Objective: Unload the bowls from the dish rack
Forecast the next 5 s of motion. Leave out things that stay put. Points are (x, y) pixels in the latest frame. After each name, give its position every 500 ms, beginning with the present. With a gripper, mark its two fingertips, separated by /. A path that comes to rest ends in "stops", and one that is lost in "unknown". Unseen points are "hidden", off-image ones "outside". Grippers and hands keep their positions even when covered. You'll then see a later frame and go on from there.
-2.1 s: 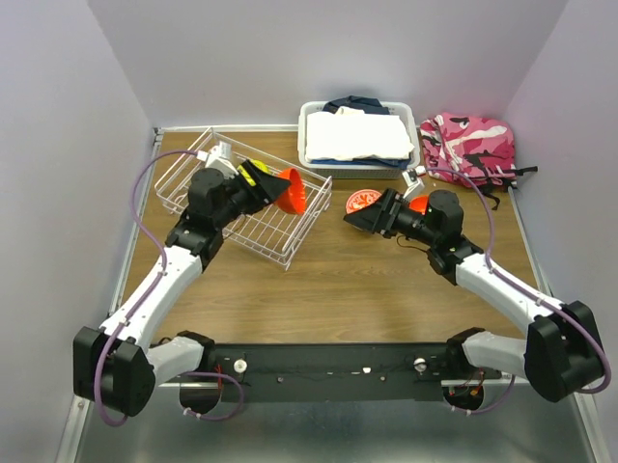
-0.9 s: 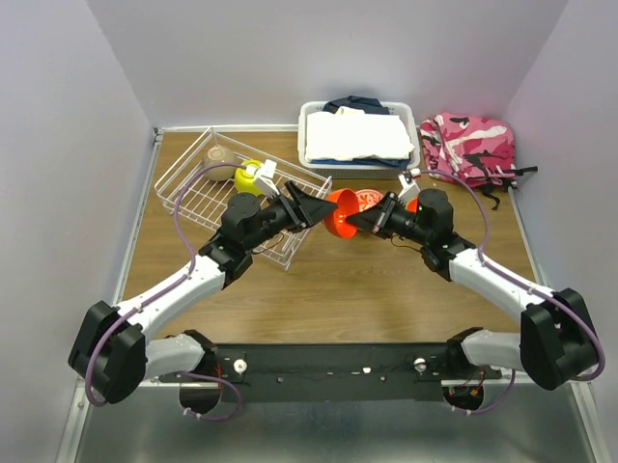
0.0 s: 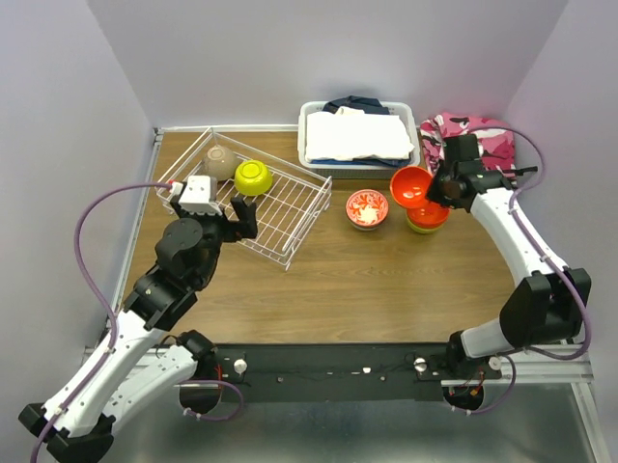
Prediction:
orange bowl: (411, 187) (428, 205) stops
robot's left gripper: (218, 201)/(255, 203) (207, 213)/(245, 215) (204, 214)/(242, 215) (204, 214)/(242, 214) (213, 216)/(249, 217) (220, 205)/(251, 195) (227, 203)/(247, 182) (236, 193)/(250, 170) (241, 189)/(252, 165) stops
robot's right gripper: (430, 197)/(430, 197) (446, 216)/(446, 216) (442, 218)/(442, 218) (429, 213)/(448, 225) (438, 194)/(463, 210) (429, 198)/(452, 212) (400, 213)/(425, 221) (393, 218)/(419, 223) stops

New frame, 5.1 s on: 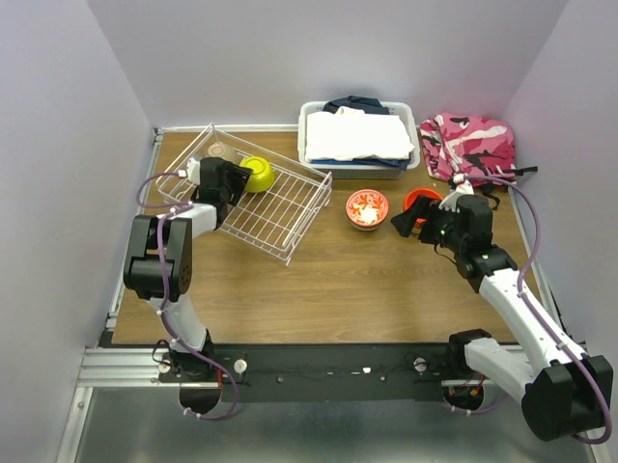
yellow-green bowl: (255, 175) (251, 170) (245, 175) (260, 169) (303, 201) (328, 236) (333, 253) (334, 259) (336, 262) (338, 265) (353, 244)
robot's left gripper: (241, 186)/(248, 169) (234, 180)/(244, 164) (225, 180)/(241, 168) (232, 166)/(256, 165) (280, 195)/(301, 210) (322, 233)/(330, 250) (334, 254)/(338, 271) (335, 258)/(338, 275) (336, 260)/(339, 276) (343, 263)/(344, 281) (335, 255)/(341, 280)
robot's right gripper: (393, 219)/(419, 223) (393, 219)/(420, 223) (392, 220)/(419, 224) (388, 218)/(412, 223) (383, 220)/(406, 227) (380, 214)/(402, 222) (360, 219)/(384, 226) (351, 241)/(375, 244) (346, 260)/(364, 260) (354, 261)/(354, 261) (365, 242)/(365, 242)

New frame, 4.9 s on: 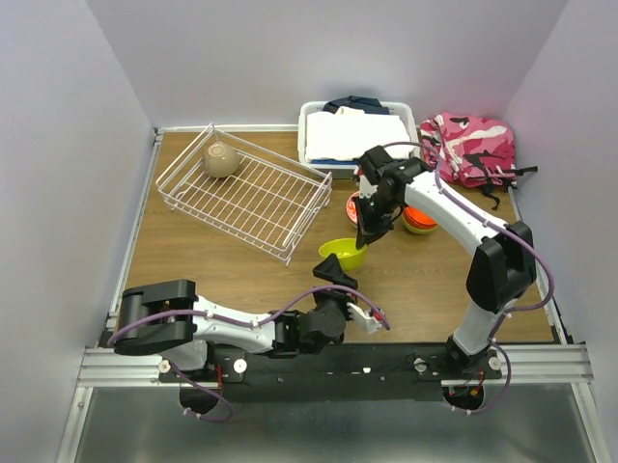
yellow-green bowl: (343, 254) (394, 206) (424, 197) (426, 201) stops
robot's left gripper: (335, 256)/(340, 281) (330, 246)/(344, 272) (290, 200)/(322, 218) (254, 190)/(291, 196) (250, 190)/(287, 195) (243, 187)/(279, 189) (215, 180)/(243, 165) (210, 180)/(226, 156) (210, 176)/(220, 150) (206, 181)/(213, 154) (209, 176)/(215, 150)
robot's right gripper: (359, 247)/(359, 247) (414, 204)/(414, 204) (446, 201)/(446, 201) (446, 206)/(446, 206) (435, 198)/(458, 214) (444, 180)/(472, 198) (428, 193)/(455, 206) (412, 201)/(441, 207) stops

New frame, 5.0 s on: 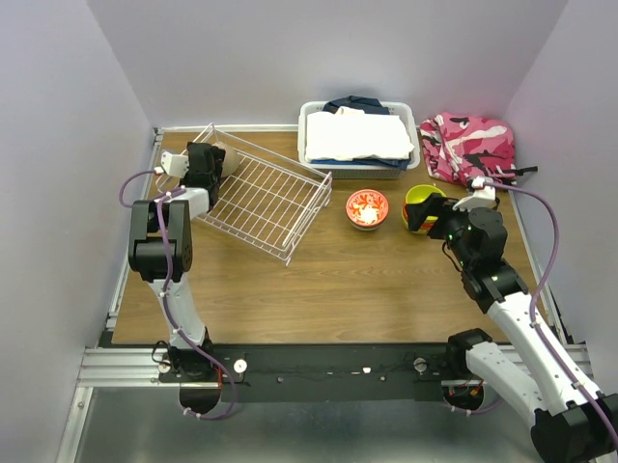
beige bowl with black interior: (222, 159) (223, 158) (224, 161) (222, 166) (218, 162) hidden (305, 191) (323, 219) (332, 248) (337, 259) (339, 261)
robot's left gripper: (209, 176)/(215, 150) (209, 173)/(214, 151) (207, 175)/(213, 153) (201, 175)/(212, 155) (188, 158)/(208, 144) (226, 147)/(253, 149) (277, 169)/(298, 186) (325, 210)/(335, 232) (345, 247)/(347, 267) (351, 263)/(350, 282) (352, 264)/(351, 282)
robot's right gripper: (409, 204)/(439, 208) (408, 205)/(439, 209) (408, 204)/(439, 208) (407, 205)/(437, 208) (401, 207)/(431, 209) (386, 205)/(414, 208) (384, 204)/(412, 208) (380, 209)/(408, 213) (371, 217)/(397, 222) (356, 225)/(381, 228) (344, 245)/(370, 246)

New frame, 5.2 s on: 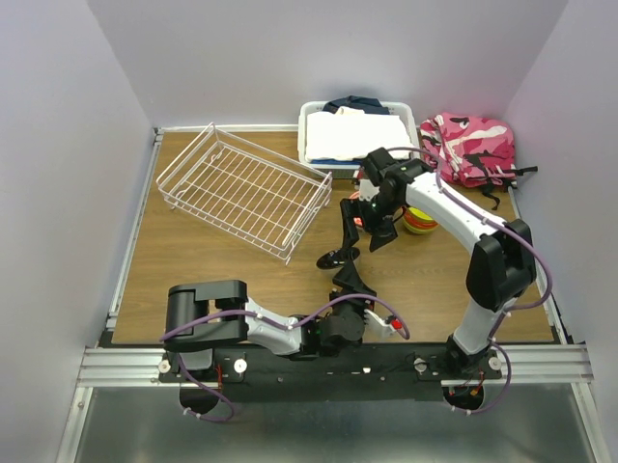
beige bowl with black interior: (339, 260) (335, 259) (332, 258) (330, 257) (334, 246) (357, 249) (387, 254) (401, 252) stops
robot's left gripper: (352, 263)/(351, 280) (350, 263)/(348, 280) (350, 265)/(346, 282) (353, 267)/(352, 276) (350, 259)/(351, 282) (350, 263)/(360, 289) (336, 256)/(359, 285) (280, 217)/(313, 230) (231, 206)/(264, 204) (196, 210)/(226, 197) (145, 199)/(184, 185)
robot's right gripper: (343, 251)/(369, 250) (343, 261)/(364, 259) (346, 267)/(353, 267) (345, 262)/(345, 262) (349, 245)/(349, 245) (376, 249)/(376, 249) (407, 263)/(407, 263) (416, 259)/(416, 259) (398, 244)/(423, 255) (425, 203)/(455, 219) (473, 192)/(509, 208)

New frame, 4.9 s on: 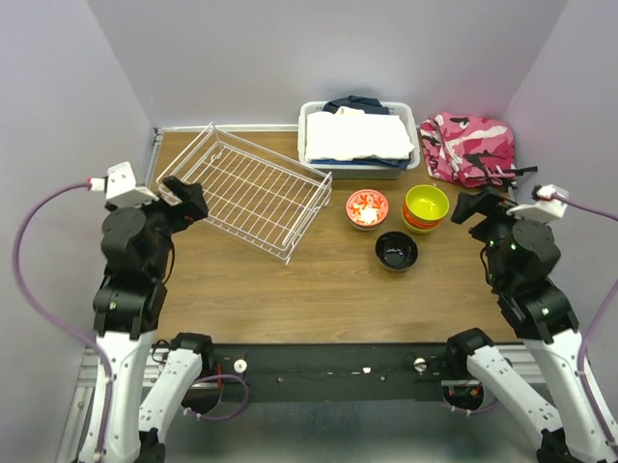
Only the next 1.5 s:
robot's left gripper: (162, 196)/(198, 183) (115, 220)/(156, 200) (130, 240)/(165, 218) (135, 240)/(169, 218)
robot's right gripper: (464, 192)/(499, 207) (480, 197)/(517, 211) (476, 208)/(513, 223) (472, 211)/(508, 226)

